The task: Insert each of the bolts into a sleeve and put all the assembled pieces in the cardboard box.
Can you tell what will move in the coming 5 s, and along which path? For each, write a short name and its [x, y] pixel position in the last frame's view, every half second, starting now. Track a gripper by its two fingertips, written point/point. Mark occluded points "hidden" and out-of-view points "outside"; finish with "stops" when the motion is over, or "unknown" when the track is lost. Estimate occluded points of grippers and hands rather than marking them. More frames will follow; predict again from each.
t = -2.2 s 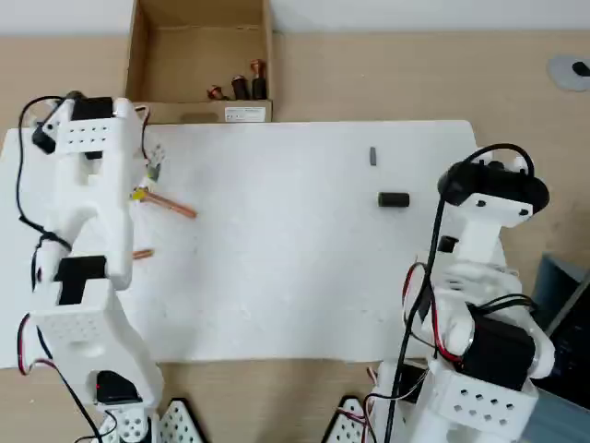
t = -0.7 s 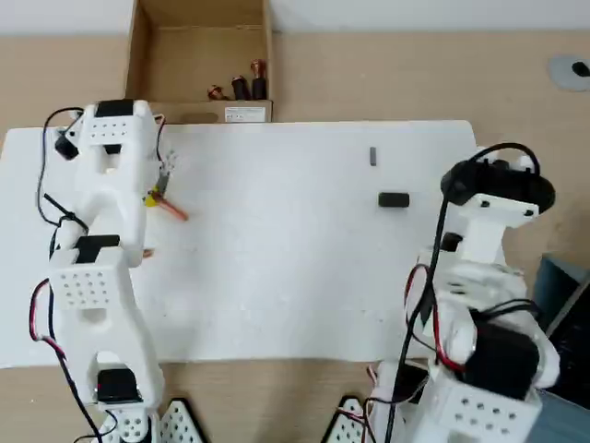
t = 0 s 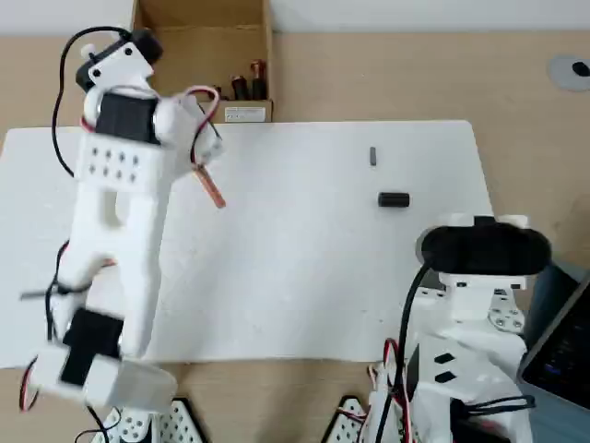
copper bolt: [205, 179] [198, 214] [204, 217] [239, 226] [250, 237] [260, 247] [270, 257] [280, 266] [283, 269] [294, 286] [295, 287]
left gripper: [192, 166]/[200, 162] [184, 197]/[195, 194] [192, 206]/[205, 200] [224, 216]/[242, 211] [233, 225]/[252, 221] [243, 233]/[263, 230] [253, 241]/[272, 239] [264, 249]/[281, 247] [257, 243]/[285, 249] [248, 234]/[283, 246] [210, 220]/[217, 221]
right gripper: [444, 269]/[464, 270] [433, 277]/[453, 278] [408, 269]/[428, 268] [339, 279]/[356, 268] [308, 286]/[325, 273] [289, 290]/[306, 277] stops

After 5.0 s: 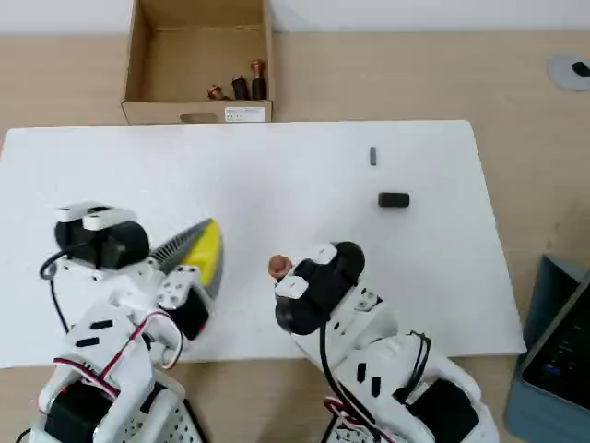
copper bolt: [295, 287] hidden hidden hidden hidden hidden hidden hidden hidden [225, 88] [225, 88]
left gripper: [210, 220]/[217, 221] [169, 238]/[176, 238] [128, 257]/[135, 254] stops
right gripper: [289, 290]/[305, 277] [290, 219]/[307, 208] [291, 148]/[308, 138] [264, 127]/[279, 117] [238, 106]/[251, 95] [226, 98]/[241, 86] [224, 98]/[242, 84] [230, 98]/[250, 83] [263, 97]/[283, 81] [305, 102]/[323, 86] [368, 136]/[382, 119]

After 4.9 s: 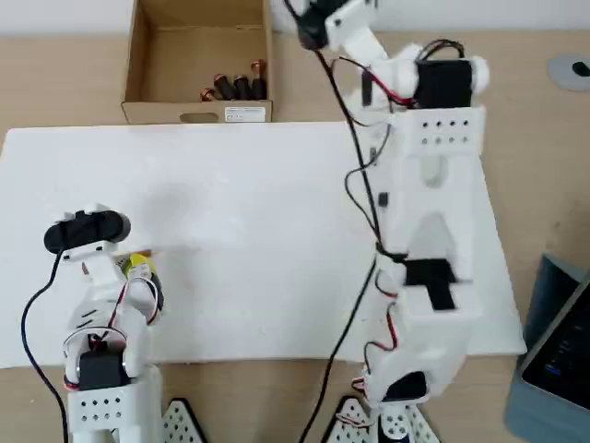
left gripper: [128, 257]/[135, 254] [128, 257]/[135, 254] [128, 257]/[135, 254] [128, 257]/[135, 254] [128, 257]/[135, 254] [128, 257]/[135, 254] [128, 257]/[135, 254] [128, 257]/[135, 254] [127, 261]/[134, 257] [116, 273]/[125, 267] [106, 272]/[117, 261]
right gripper: [362, 124]/[378, 107] [391, 187]/[399, 164] [392, 207]/[396, 181] [393, 211]/[394, 186] [393, 213]/[391, 191] [392, 206]/[391, 191] [394, 182]/[404, 171] [401, 190]/[417, 184] [416, 223]/[434, 222] [437, 259]/[456, 262] [442, 273]/[461, 277]

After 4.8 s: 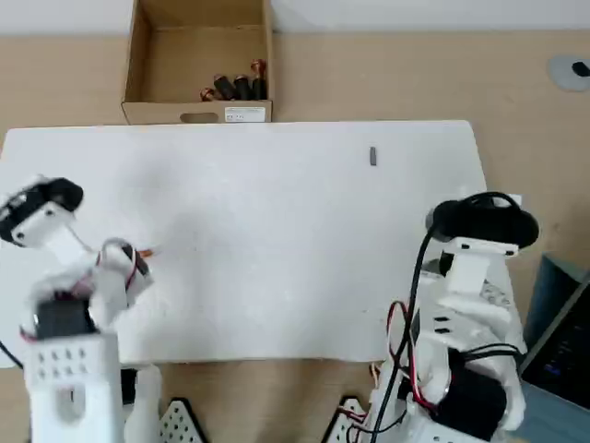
copper bolt: [117, 260] [117, 260] [117, 260] [117, 260] [119, 255] [121, 249] [124, 243] [134, 237] [144, 232] [155, 226] [185, 216]
left gripper: [107, 275]/[117, 265] [104, 269]/[116, 256] [106, 270]/[115, 247] [105, 270]/[111, 246] [106, 262]/[111, 242] [108, 253]/[112, 237] [110, 243]/[113, 232] [120, 233]/[127, 224] [131, 224]/[141, 216] [141, 214]/[155, 208] [169, 208]/[186, 202]
right gripper: [442, 270]/[460, 274] [442, 278]/[462, 281] [443, 280]/[463, 283] [443, 281]/[463, 283] [444, 280]/[463, 283] [445, 280]/[464, 283] [445, 280]/[465, 282] [425, 273]/[444, 273] [404, 265]/[423, 263] [383, 258]/[402, 253] [327, 261]/[343, 250]

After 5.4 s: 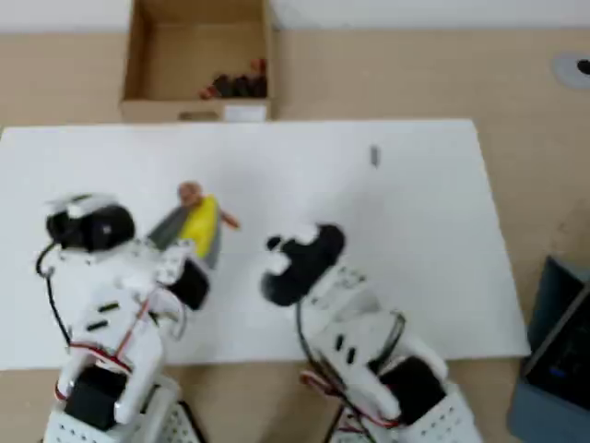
copper bolt: [209, 208] [214, 210] [226, 222] [230, 225] [252, 241] [263, 250] [281, 251] [315, 243] [348, 235] hidden hidden
black sleeve: [286, 254] [274, 251] [272, 250] [270, 252] [270, 253] [271, 255] [272, 256] hidden hidden hidden hidden
left gripper: [192, 203]/[211, 197] [196, 204]/[215, 196] [204, 213]/[225, 207] [208, 217]/[229, 211] [231, 232]/[250, 228] [236, 233]/[261, 232] [223, 235]/[248, 236] [187, 243]/[203, 242] [151, 250]/[159, 248] [154, 259]/[161, 257] [151, 262]/[157, 260]
right gripper: [281, 264]/[295, 248] [271, 261]/[283, 244] [268, 260]/[280, 243] [265, 261]/[277, 242] [263, 260]/[274, 240] [263, 260]/[274, 241] [276, 258]/[288, 240] [308, 252]/[323, 238] [341, 246]/[358, 236] [335, 204]/[352, 196] [310, 139]/[327, 132]

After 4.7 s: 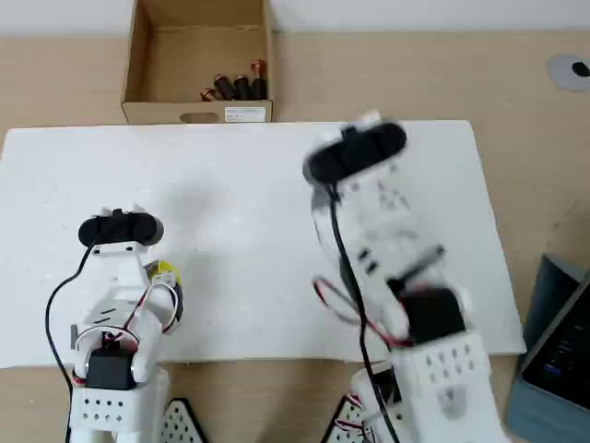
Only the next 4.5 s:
right gripper: [333, 187]/[349, 180] [296, 116]/[312, 110] [264, 85]/[279, 77] [227, 103]/[239, 90] [227, 105]/[240, 90] [228, 103]/[245, 84] [255, 92]/[275, 76] [321, 88]/[344, 76] [378, 94]/[404, 85] [398, 138]/[425, 131]

